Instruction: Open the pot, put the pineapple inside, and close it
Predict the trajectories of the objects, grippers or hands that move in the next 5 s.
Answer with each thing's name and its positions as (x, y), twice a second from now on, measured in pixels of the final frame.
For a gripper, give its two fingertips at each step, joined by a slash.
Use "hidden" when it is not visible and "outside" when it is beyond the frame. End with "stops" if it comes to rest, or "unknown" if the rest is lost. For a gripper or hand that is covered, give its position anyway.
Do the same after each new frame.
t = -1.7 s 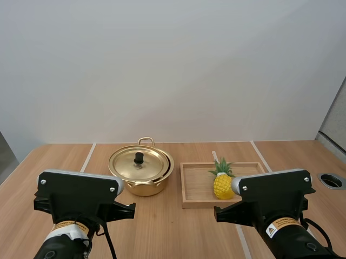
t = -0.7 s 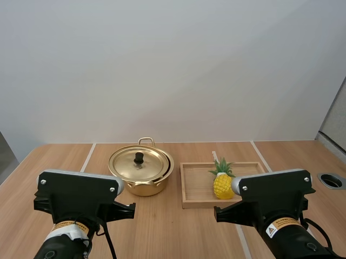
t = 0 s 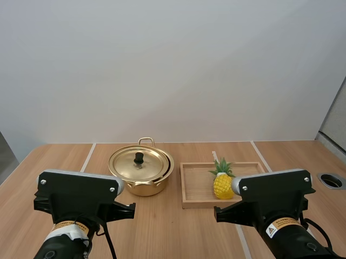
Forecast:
robot's left gripper: (101, 182)/(101, 182) (101, 182)/(101, 182) (101, 182)/(101, 182) (100, 171)/(100, 171) (83, 118)/(83, 118) (67, 83)/(67, 83) outside outside outside outside outside
robot's right gripper: (243, 187)/(243, 187) (243, 187)/(243, 187) (243, 187)/(243, 187) (244, 178)/(244, 178) (258, 134)/(258, 134) (297, 91)/(297, 91) (337, 0)/(337, 0) outside outside outside outside

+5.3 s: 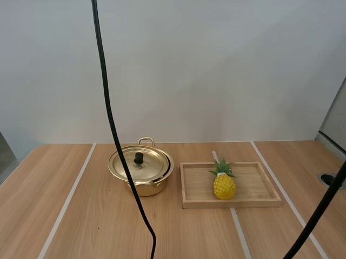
robot's left gripper: outside outside outside outside (114, 28)/(120, 29) (124, 75)/(130, 76) (119, 87)/(143, 94) (119, 89)/(143, 95) (123, 118)/(147, 123) (132, 137)/(155, 143) (133, 146)/(154, 151)
robot's right gripper: outside outside outside outside (256, 44)/(256, 44) (252, 62)/(252, 62) (252, 62)/(252, 62) (252, 62)/(252, 62) (252, 62)/(252, 62) (252, 64)/(252, 64) (252, 65)/(252, 65)

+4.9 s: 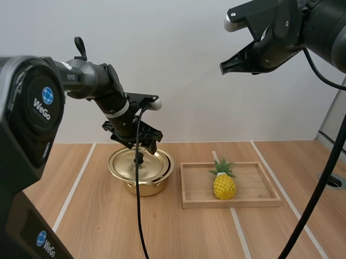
gold pot lid with black knob: (138, 163) (138, 163) (138, 163) (138, 163) (138, 163) (138, 163) (138, 164) (137, 161) (135, 144) (132, 93) (115, 10)
robot's left gripper: (133, 146)/(155, 151) (132, 151)/(152, 156) (126, 152)/(147, 158) (127, 153)/(147, 159) (128, 154)/(149, 159) (130, 156)/(151, 161) (130, 157)/(151, 162) (134, 160)/(143, 162) (131, 153)/(140, 155) (127, 87)/(137, 89) (108, 4)/(121, 7)

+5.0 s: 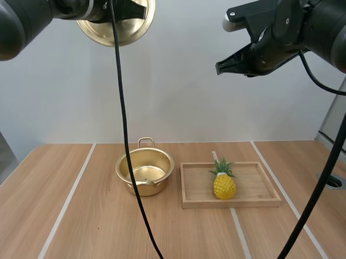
robot's left gripper: (108, 4)/(121, 7) outside outside outside outside stops
robot's right gripper: (247, 69)/(247, 69) (246, 68)/(246, 68) (247, 60)/(247, 60) (240, 70)/(240, 70) (239, 75)/(240, 75) (230, 90)/(259, 82) (219, 128)/(246, 123) (215, 155)/(240, 150) (211, 166)/(236, 163) (211, 179)/(236, 176) (211, 182)/(236, 179)

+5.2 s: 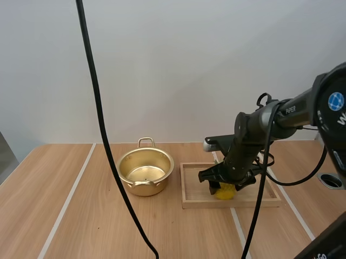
yellow toy pineapple: (223, 180) (224, 180) (225, 180) (225, 180) (225, 180) (225, 180) (224, 142) (229, 109) (235, 67) (239, 36) (232, 44)
robot's right gripper: (211, 189)/(236, 186) (212, 187)/(235, 183) (211, 184)/(235, 180) (211, 192)/(234, 187) (212, 190)/(232, 187) (212, 190)/(232, 186) (209, 151)/(230, 146) (213, 116)/(236, 112) (217, 72)/(243, 70) (219, 35)/(248, 34) (211, 54)/(237, 52)

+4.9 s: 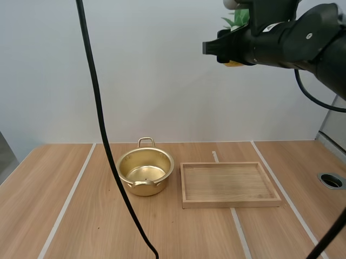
yellow toy pineapple: (237, 38) (211, 65) (174, 92) (155, 120) (148, 141) (142, 157) (144, 163) (147, 167) (148, 168) (147, 171) (148, 171)
robot's right gripper: (214, 47)/(242, 45) (192, 73)/(214, 70) (158, 102)/(177, 96) (141, 132)/(158, 126) (136, 153)/(151, 146) (128, 170)/(142, 162) (134, 174)/(148, 165) (137, 179)/(150, 169) (137, 178)/(153, 167) (139, 169)/(155, 157) (136, 137)/(153, 125)

